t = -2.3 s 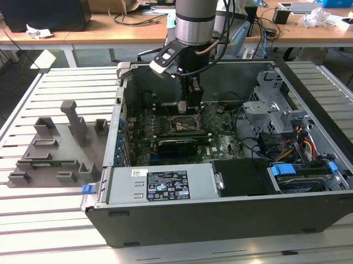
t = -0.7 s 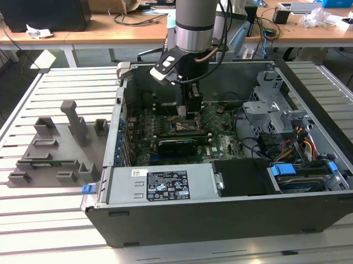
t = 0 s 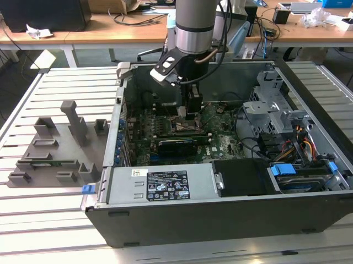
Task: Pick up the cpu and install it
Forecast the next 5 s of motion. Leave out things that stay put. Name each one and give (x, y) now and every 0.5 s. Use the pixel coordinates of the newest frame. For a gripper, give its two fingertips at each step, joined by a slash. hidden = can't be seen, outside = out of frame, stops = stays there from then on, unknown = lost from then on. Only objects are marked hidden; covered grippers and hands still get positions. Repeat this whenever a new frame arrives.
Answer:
square silver CPU: (186, 112) (186, 112) (186, 112) (186, 112) (186, 113) (186, 115) (186, 117) (185, 118) (185, 120) stops
black two-finger gripper: (186, 106)/(190, 119) (186, 106)/(189, 118) (186, 106)/(189, 118) (186, 106)/(189, 119) (186, 107)/(189, 120) (186, 109)/(189, 122) (186, 111)/(189, 124) (185, 112)/(189, 125) (185, 114)/(188, 127) stops

